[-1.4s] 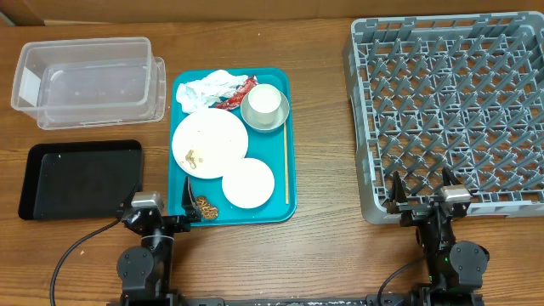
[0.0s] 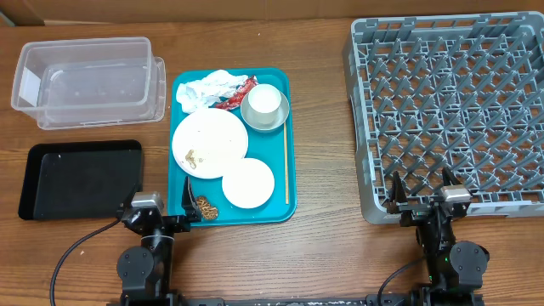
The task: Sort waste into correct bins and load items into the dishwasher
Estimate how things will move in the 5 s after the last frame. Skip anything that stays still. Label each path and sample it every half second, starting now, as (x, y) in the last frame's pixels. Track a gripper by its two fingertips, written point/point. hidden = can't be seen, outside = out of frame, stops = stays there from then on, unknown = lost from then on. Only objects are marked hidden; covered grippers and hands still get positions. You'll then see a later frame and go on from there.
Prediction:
robot's left gripper: (142, 182)/(186, 178) (142, 182)/(186, 178) (197, 185)/(223, 191) (238, 209)/(245, 228) (230, 187)/(246, 191) (177, 166)/(222, 160) (194, 175)/(234, 166) (201, 185)/(238, 174) (223, 192)/(263, 190) (212, 180)/(254, 169) (226, 143)/(262, 135)

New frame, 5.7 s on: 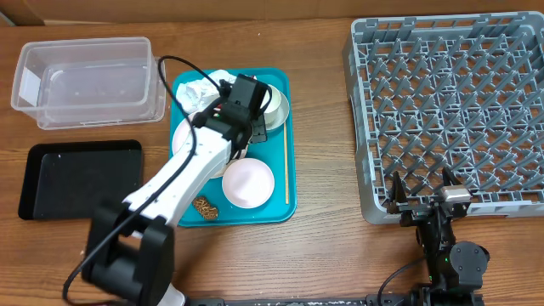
large white plate: (210, 143) (210, 143) (210, 143) (210, 145) (207, 152) (199, 138) (184, 125) (141, 128) (101, 145) stops
white rice leftovers: (207, 150) (207, 150) (207, 150) (207, 152) (206, 159) (197, 144) (182, 132) (140, 135) (101, 156) (98, 171) (96, 177)
robot's left gripper: (232, 129)/(255, 125) (234, 145)/(254, 143) (240, 150)/(254, 149) (246, 151)/(247, 151) (244, 150)/(244, 150) (240, 128)/(240, 128) (227, 122)/(227, 122) (176, 117)/(176, 117) (130, 120)/(130, 120) (118, 120)/(118, 120) (100, 119)/(100, 118)

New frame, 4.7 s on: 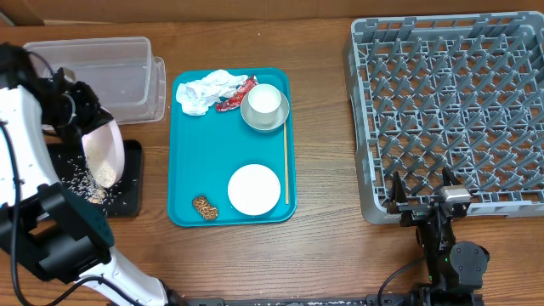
large white plate: (103, 151) (99, 144) (84, 150) (80, 156) (76, 162) (76, 160) (84, 142) (121, 137) (159, 133) (191, 131) (203, 142)
robot's left gripper: (112, 118)/(112, 118) (94, 118)/(94, 118) (72, 125)/(72, 125) (68, 129)/(68, 129) (69, 137)/(69, 137) (70, 137)/(70, 137) (73, 125)/(73, 125) (125, 108)/(125, 108) (213, 112)/(214, 112) (227, 120)/(227, 120) (241, 134)/(241, 134)

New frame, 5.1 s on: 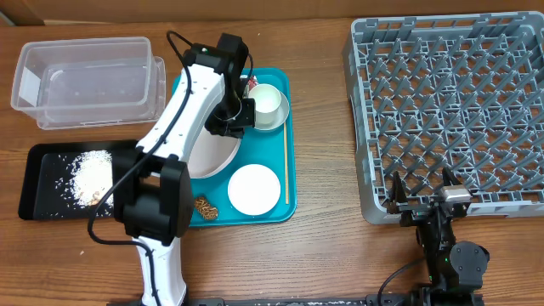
brown food scrap: (206, 207) (206, 207) (206, 207) (206, 207) (206, 207) (206, 207) (206, 207) (205, 205) (176, 195) (140, 183) (114, 178)
robot's left gripper: (241, 136)/(241, 136) (224, 134)/(246, 131) (184, 120)/(232, 112) (179, 195)/(216, 181) (187, 214)/(218, 197) (191, 213)/(215, 198) (195, 212)/(216, 199) (199, 213)/(211, 206) (169, 165)/(181, 158) (95, 171)/(104, 161) (98, 180)/(114, 164)

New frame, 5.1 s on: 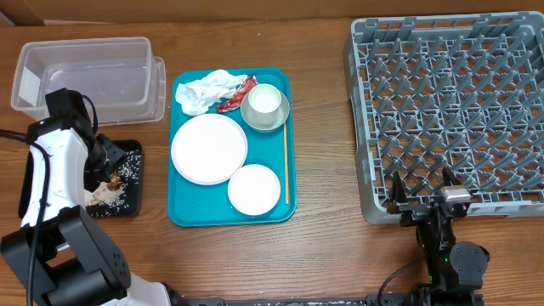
crumpled white napkin: (218, 85) (218, 85) (218, 85) (218, 85) (218, 85) (218, 85) (218, 85) (218, 85) (187, 36) (116, 54) (114, 79)
robot's left gripper: (100, 183)/(117, 168) (178, 144)/(195, 131) (243, 156)/(266, 156) (195, 91)/(227, 85) (186, 87)/(220, 79) (198, 103)/(226, 91) (203, 98)/(223, 88) (213, 90)/(213, 90) (179, 25)/(179, 25) (106, 48)/(107, 48) (95, 68)/(117, 45)

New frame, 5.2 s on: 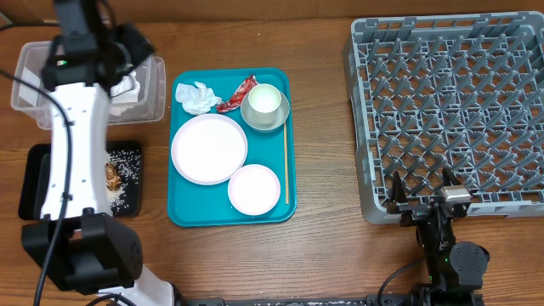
crumpled white napkin: (196, 98) (196, 98) (196, 98) (196, 98) (173, 35) (133, 57) (99, 95) stops
robot's left gripper: (130, 59)/(150, 41) (186, 77)/(209, 65) (190, 102)/(213, 91) (202, 109)/(203, 109) (188, 58)/(188, 58) (98, 59)/(112, 48) (129, 74)/(155, 50) (201, 85)/(229, 73) (205, 103)/(232, 96) (206, 108)/(234, 107) (214, 103)/(227, 103)

